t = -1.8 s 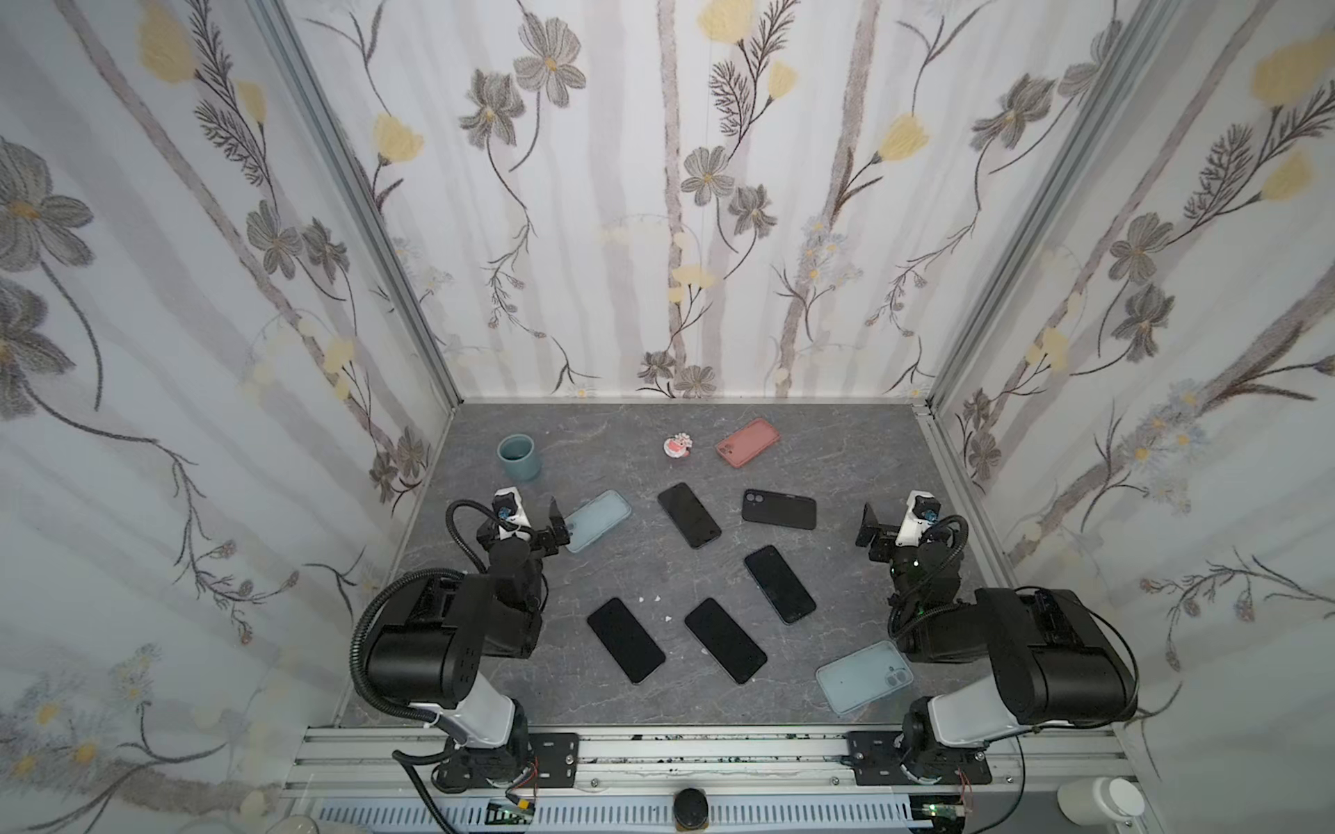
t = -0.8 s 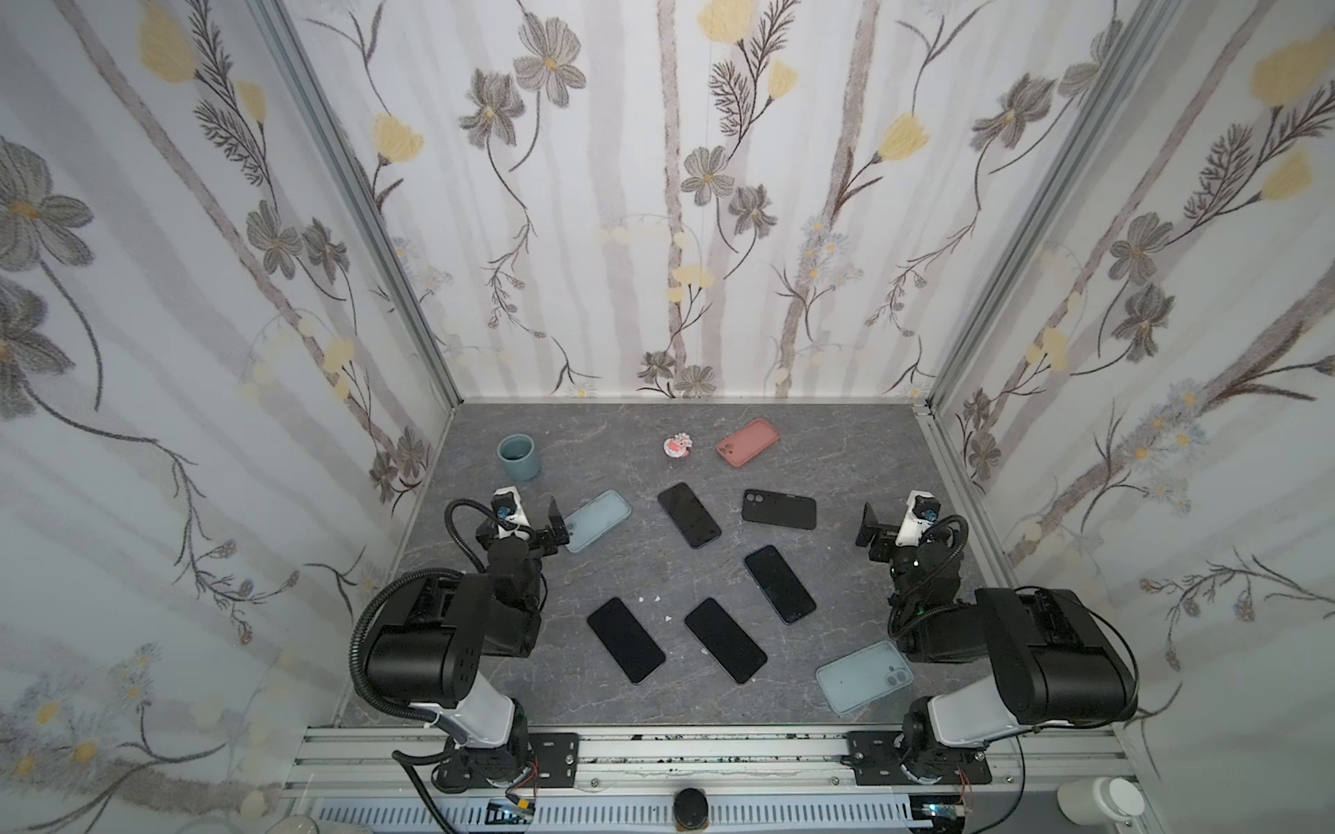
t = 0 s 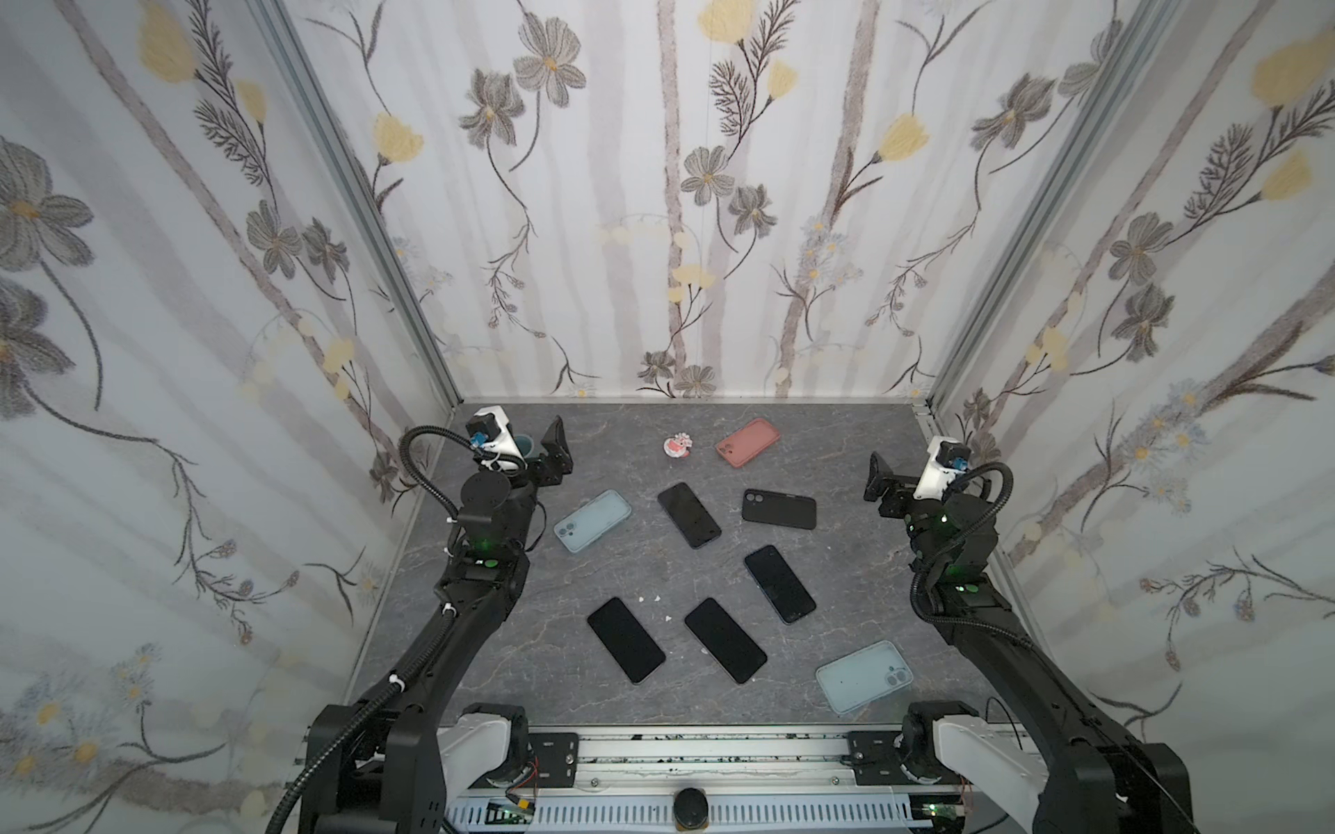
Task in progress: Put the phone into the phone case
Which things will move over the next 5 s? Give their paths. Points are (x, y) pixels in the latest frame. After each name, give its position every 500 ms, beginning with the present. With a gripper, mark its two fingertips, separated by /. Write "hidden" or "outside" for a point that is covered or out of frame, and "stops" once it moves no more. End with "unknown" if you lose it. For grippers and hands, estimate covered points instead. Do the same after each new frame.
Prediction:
robot's left gripper: (512, 426)/(558, 419) (592, 454)/(636, 469) (557, 494)/(609, 506) (537, 494)/(593, 500) (528, 500)/(586, 506) (529, 500)/(587, 508) (532, 501)/(589, 509) (534, 500)/(591, 508) (547, 494)/(603, 502) (583, 469)/(629, 472) (631, 492)/(654, 492)
robot's right gripper: (872, 454)/(925, 459) (765, 492)/(811, 471) (694, 533)/(730, 492) (670, 533)/(708, 502) (669, 515)/(707, 491) (677, 531)/(715, 509) (680, 530)/(710, 512) (683, 530)/(708, 515) (686, 540)/(710, 522) (679, 532)/(702, 508) (668, 538)/(688, 508)

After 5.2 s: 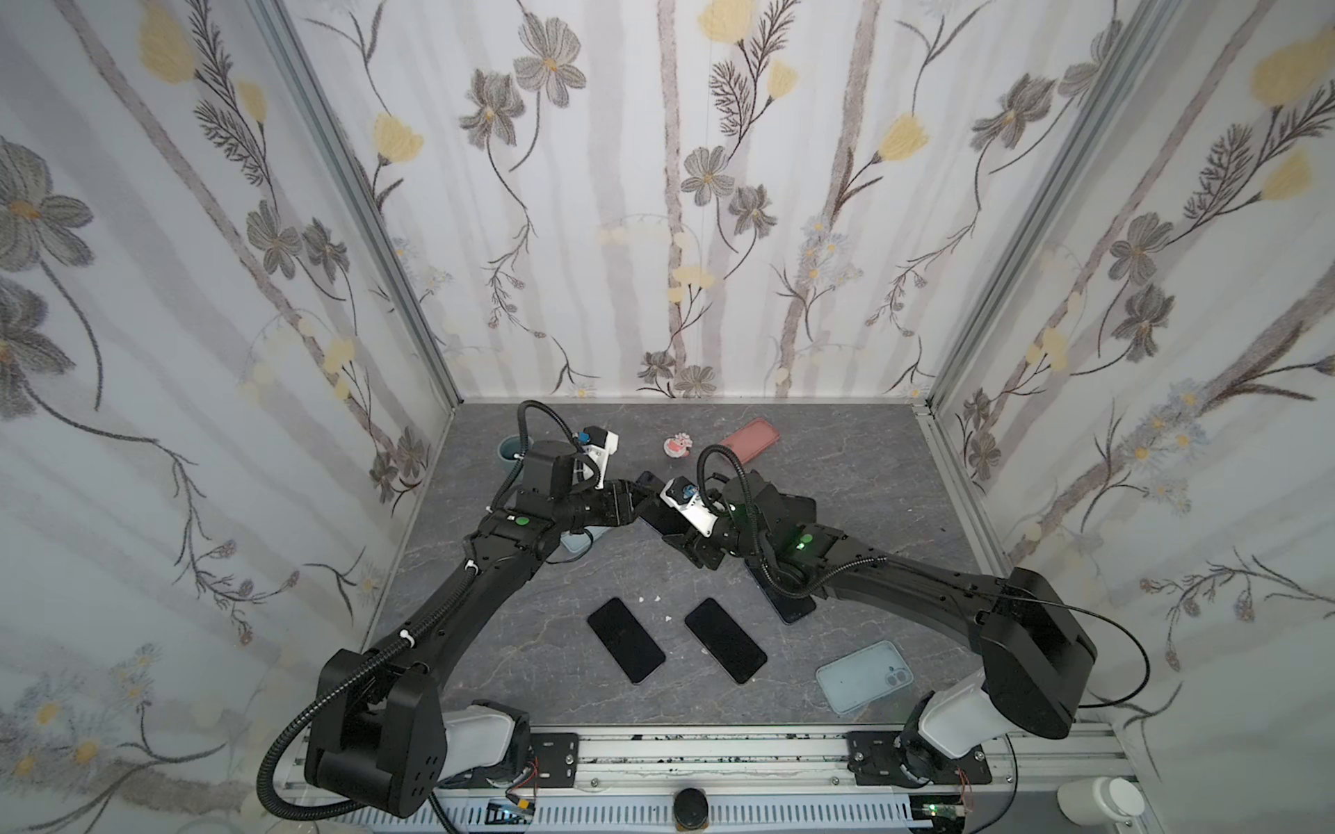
black smartphone: (670, 509) (667, 495) (658, 456) (657, 419) (661, 407) (662, 408) (677, 414) (710, 413) (744, 411) (762, 416) (774, 421)
light blue phone case: (592, 521) (592, 521) (592, 521) (592, 521) (592, 521) (592, 521) (592, 521) (592, 521) (592, 521) (603, 525) (624, 532)
robot's left gripper: (639, 494)/(654, 494) (652, 490)/(654, 490) (634, 444)/(636, 444) (625, 411)/(627, 412) (620, 401)/(620, 403) (616, 402)/(616, 404) (618, 411)/(619, 413) (550, 402)/(572, 406) (560, 489)/(592, 465) (617, 519)/(645, 502) (661, 516)/(689, 512)
robot's right gripper: (666, 536)/(686, 505) (666, 535)/(689, 499) (677, 465)/(722, 427) (761, 406)/(791, 392) (747, 422)/(763, 395) (727, 420)/(732, 397) (703, 428)/(703, 426) (730, 391)/(732, 389) (768, 417)/(771, 417) (782, 425)/(785, 425) (788, 428)/(791, 428)

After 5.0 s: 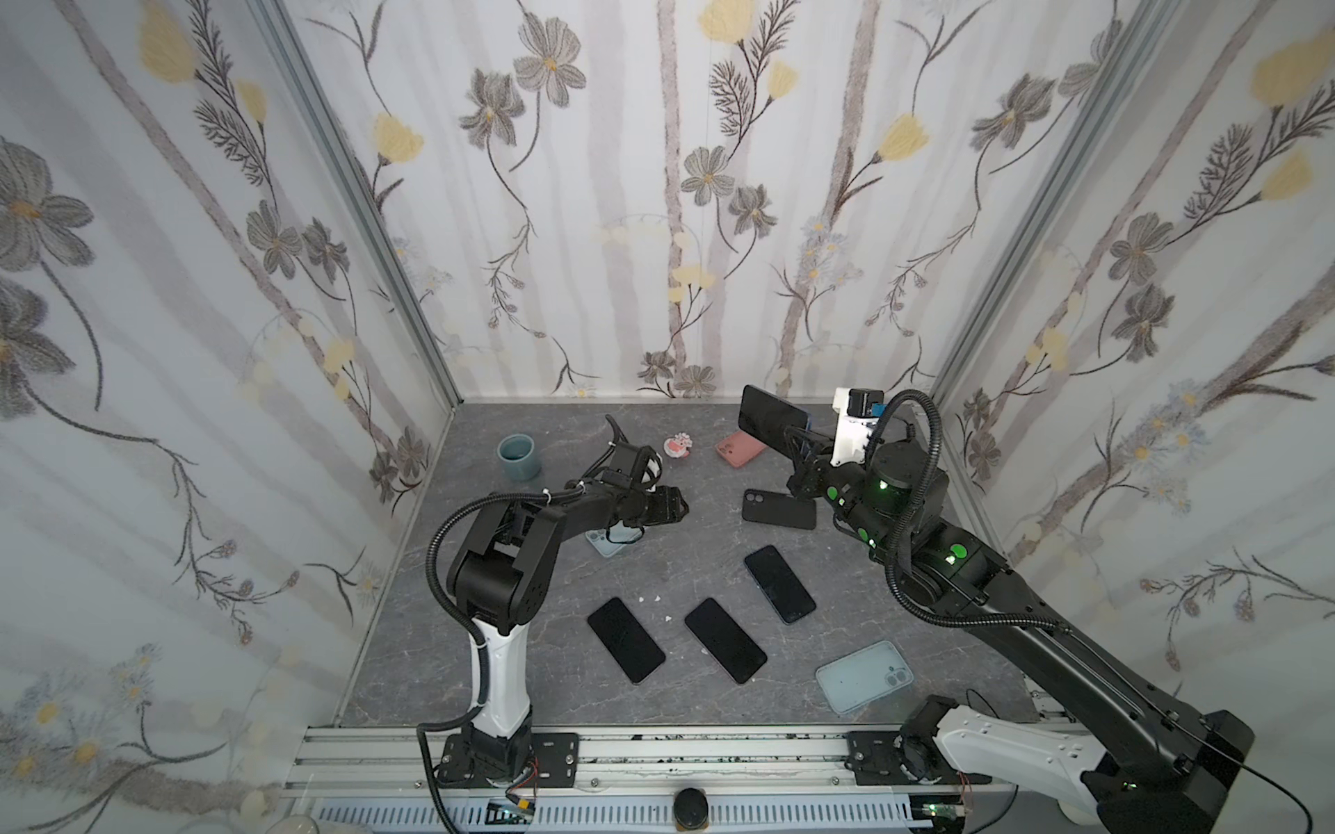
black smartphone: (774, 421) (772, 418) (743, 433) (697, 476) (691, 501) (679, 534) stops
light blue phone case: (624, 532) (655, 544) (670, 550) stops
robot's left gripper: (661, 516)/(689, 512) (709, 556)/(733, 563) (659, 530)/(683, 531) (565, 538)/(596, 532) (571, 551)/(600, 543) (578, 551)/(607, 539) (578, 560)/(605, 544) (593, 564)/(614, 549) (605, 551)/(623, 537) (631, 554)/(648, 543) (633, 547)/(650, 536)
robot's right gripper: (788, 428)/(791, 428) (791, 428)/(794, 428) (762, 433)/(765, 433) (710, 473)/(713, 472) (702, 496)/(704, 495) (688, 523)/(691, 523) stops

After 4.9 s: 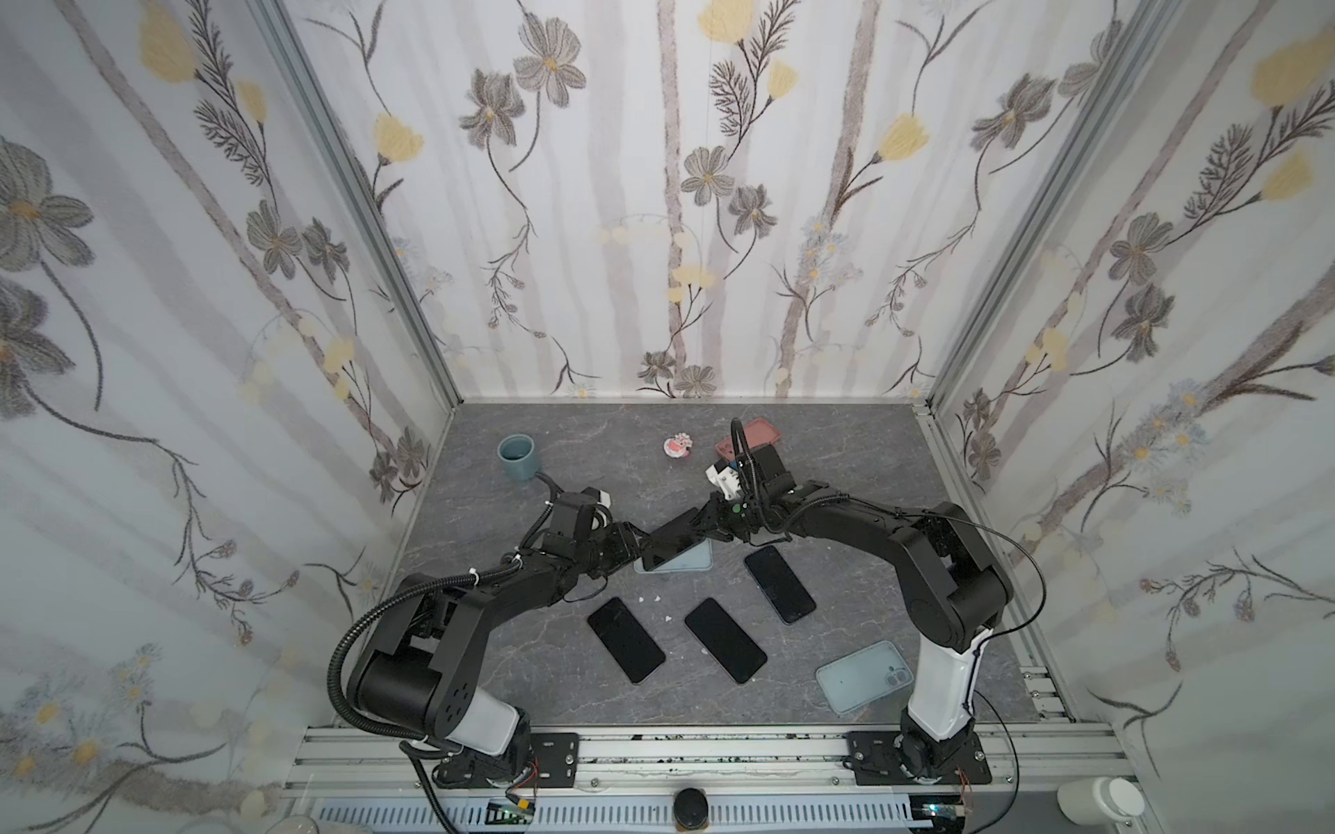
robot's right gripper: (688, 528)/(690, 529) (689, 533)/(691, 533) (691, 537)/(692, 538) (696, 536)/(697, 536) (701, 542)/(712, 546) (702, 539)/(719, 543) (705, 535)/(728, 538) (718, 535)/(737, 537) (723, 551)/(731, 552) stops

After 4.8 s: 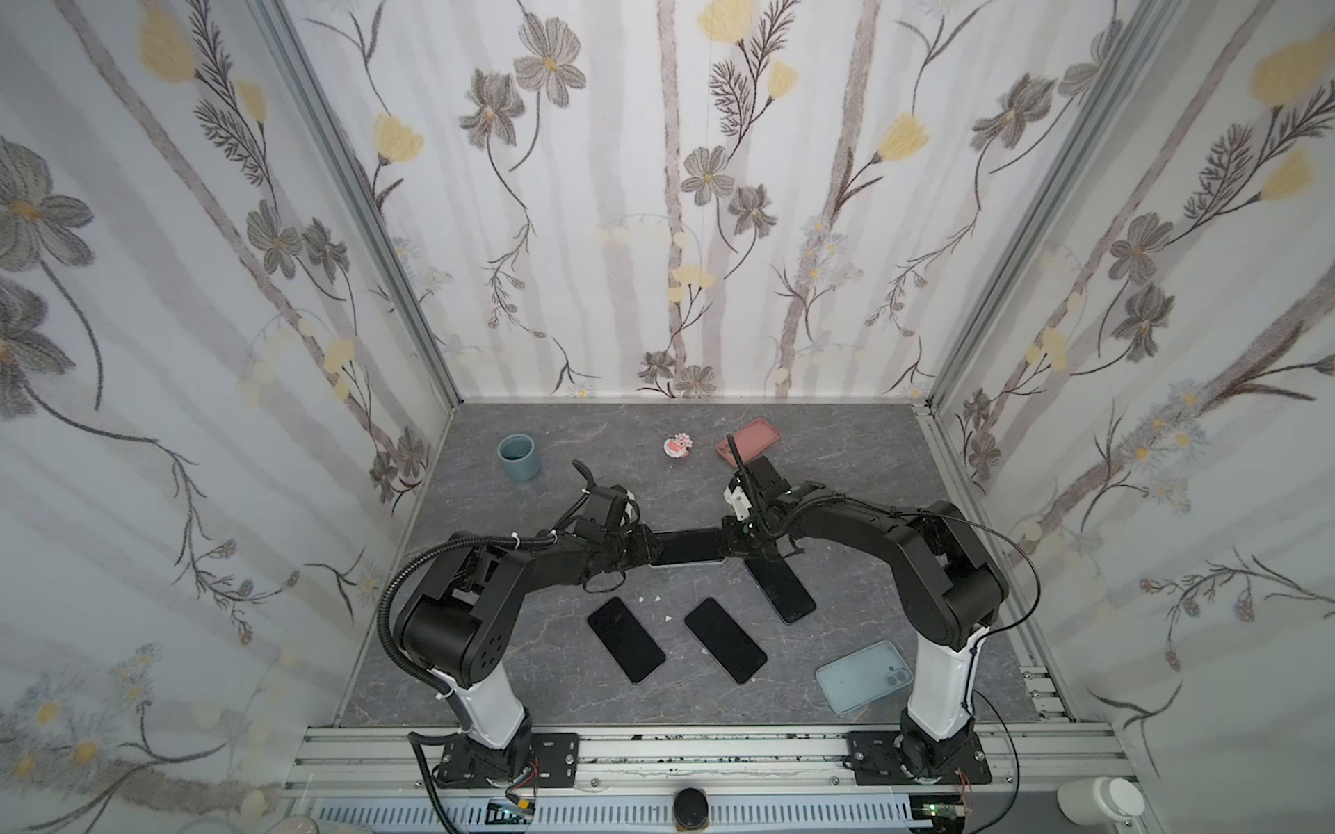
robot's right gripper: (721, 555)/(723, 555) (725, 560)/(727, 560) (720, 539)/(730, 538) (722, 528)/(728, 528) (721, 536)/(730, 535) (719, 529)/(728, 528) (721, 531)/(727, 530) (719, 536)/(723, 535) stops

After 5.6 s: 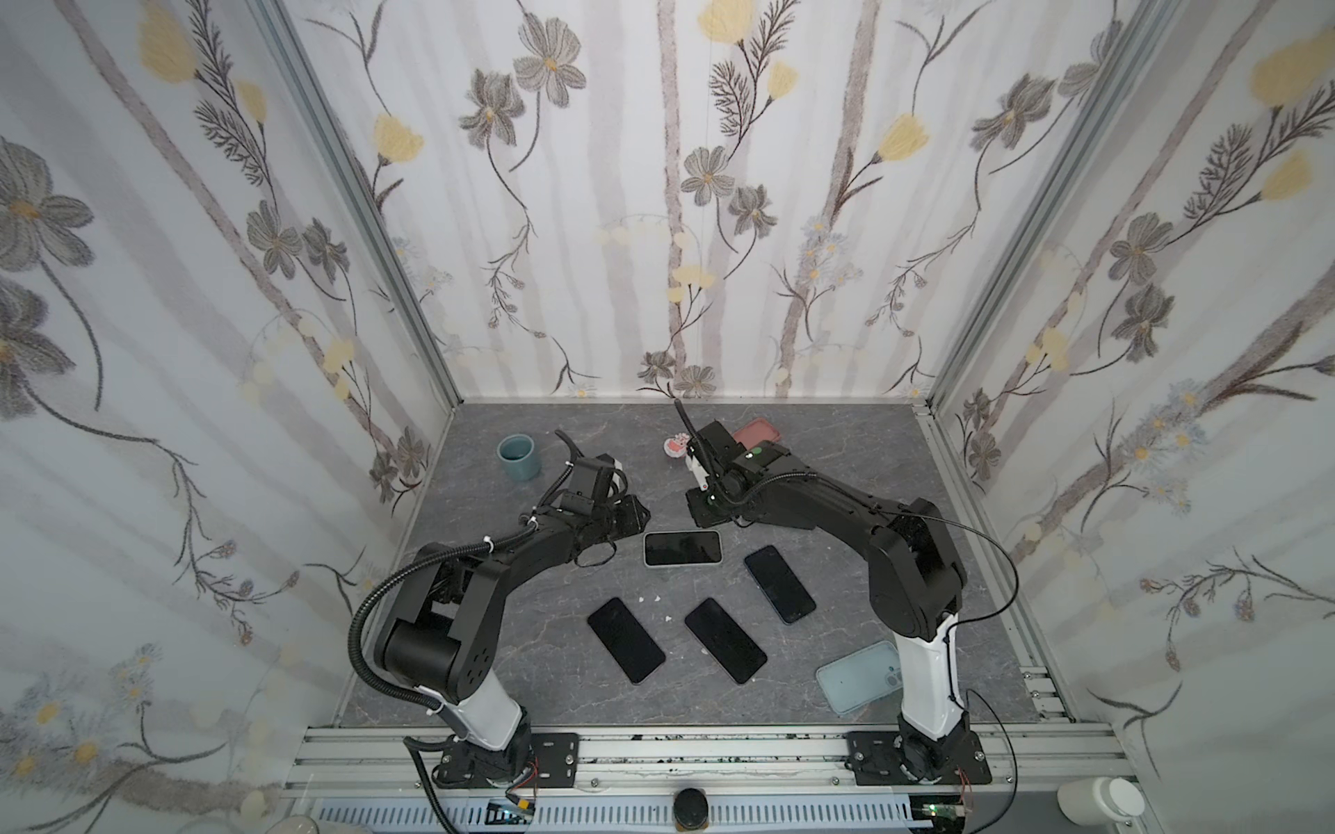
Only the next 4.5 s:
black smartphone: (682, 548) (682, 548) (682, 548) (682, 548) (682, 548) (682, 548) (682, 548) (682, 548) (682, 547) (684, 515)
light blue phone case: (682, 548) (682, 548) (682, 548) (682, 548) (682, 548) (682, 548) (682, 548) (682, 548) (682, 547) (684, 515)
robot's left gripper: (636, 519)/(649, 515) (603, 486)/(625, 484) (589, 503)/(622, 514) (572, 530)/(621, 549) (552, 532)/(606, 545) stops
robot's right gripper: (697, 517)/(709, 513) (672, 482)/(688, 470) (659, 531)/(683, 489) (680, 549)/(694, 495) (689, 557)/(691, 503) (700, 572)/(696, 522) (690, 569)/(685, 522) (686, 572)/(682, 530) (682, 563)/(682, 533) (675, 533)/(682, 503)

